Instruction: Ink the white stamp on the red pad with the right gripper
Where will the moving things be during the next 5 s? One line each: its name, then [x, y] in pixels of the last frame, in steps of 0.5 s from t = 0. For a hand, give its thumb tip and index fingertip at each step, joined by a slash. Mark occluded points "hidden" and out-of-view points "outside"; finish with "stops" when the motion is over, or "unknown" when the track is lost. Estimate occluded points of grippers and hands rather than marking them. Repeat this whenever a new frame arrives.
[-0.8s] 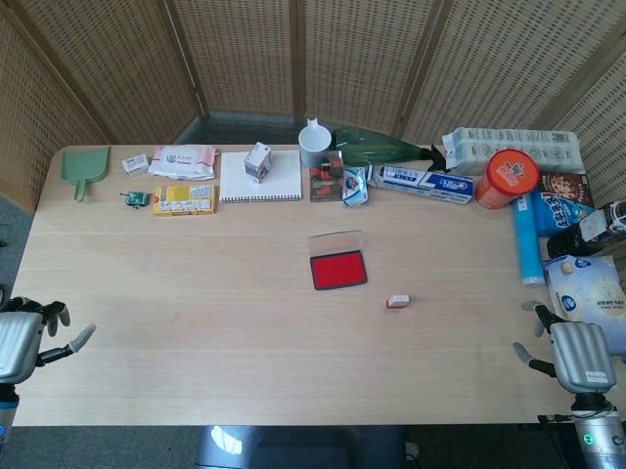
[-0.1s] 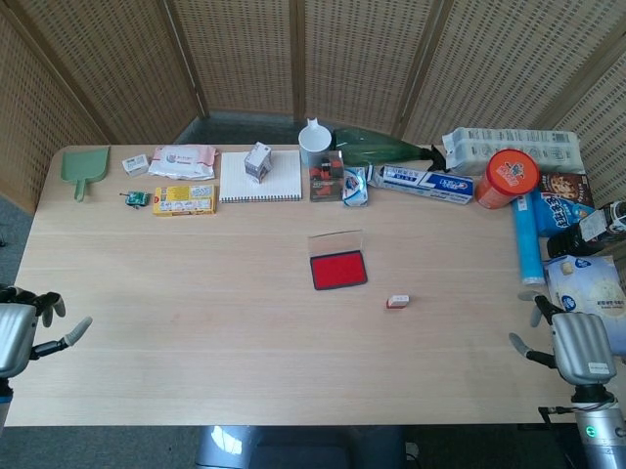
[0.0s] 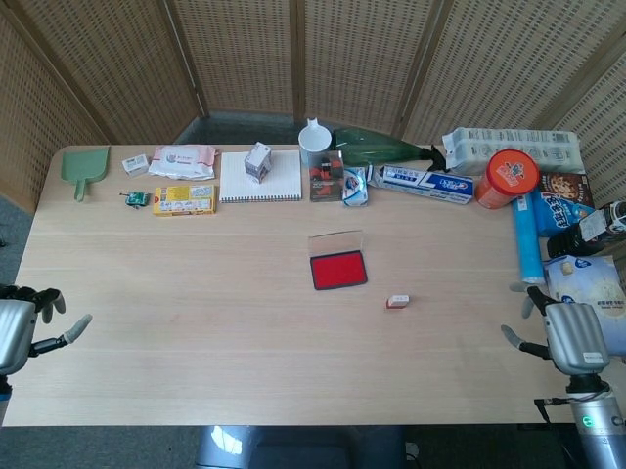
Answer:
small white stamp: [397, 302] [397, 302] [397, 302] [397, 302] [397, 302] [397, 302] [397, 302] [398, 301] [397, 300] [379, 289] [341, 278]
left robot hand: [90, 316]/[62, 312] [100, 307]/[70, 301] [98, 299]/[68, 294] [101, 302]/[72, 298] [99, 303]/[71, 299] [98, 303]/[71, 301] [96, 304]/[69, 302] [94, 305]/[66, 303] [93, 306]/[66, 304] [94, 305]/[66, 303] [88, 306]/[60, 303]
right robot hand: [502, 326]/[510, 287] [437, 299]/[436, 261] [411, 296]/[416, 279] [392, 302]/[405, 288] [392, 302]/[405, 288] [391, 301]/[404, 290] [390, 301]/[403, 292] [396, 302]/[403, 294] [393, 301]/[402, 294] [375, 290]/[383, 282] [337, 279]/[344, 271]

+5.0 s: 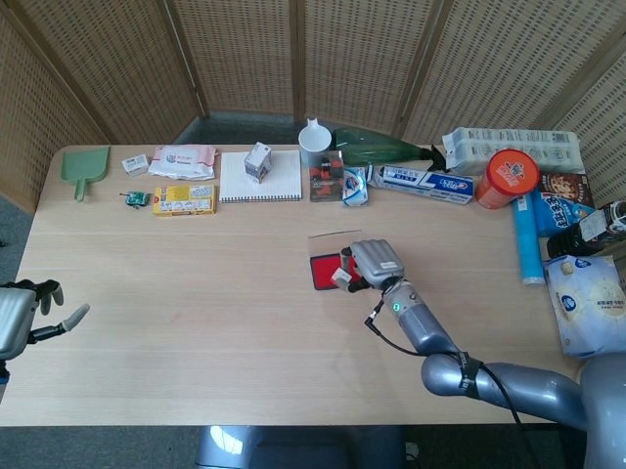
small white stamp: [341, 278] [338, 273] [335, 271] [335, 272] [346, 270] [372, 281] [388, 292] [391, 294] stops
left robot hand: [88, 306]/[60, 303] [86, 305]/[58, 304] [84, 305]/[56, 306] [80, 306]/[52, 308] [82, 307]/[56, 308] [91, 310]/[65, 308] [95, 312]/[69, 310] stops
right robot hand: [337, 279]/[344, 271] [334, 275]/[341, 267] [332, 273]/[338, 266] [332, 274]/[338, 266] [343, 272]/[350, 263] [370, 283]/[376, 274] [385, 294]/[392, 285] [389, 296]/[395, 287] [389, 298]/[397, 288] [384, 298]/[395, 284] [376, 295]/[390, 279]

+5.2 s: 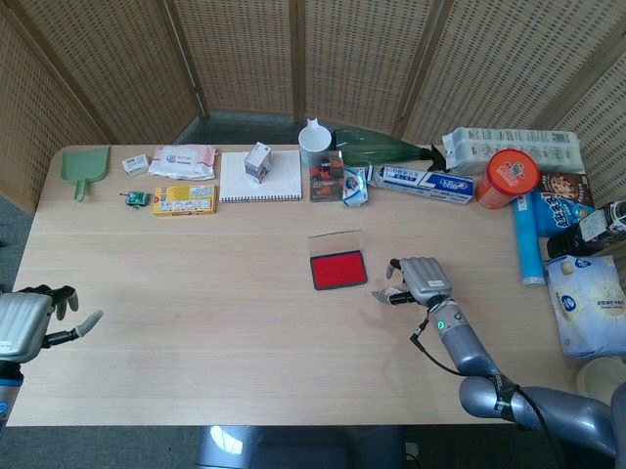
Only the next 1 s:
left robot hand: [102, 312]/[75, 310] [94, 316]/[67, 315] [93, 337]/[69, 336]
right robot hand: [373, 292]/[388, 278] [388, 272]/[409, 269] [439, 292]/[462, 295]

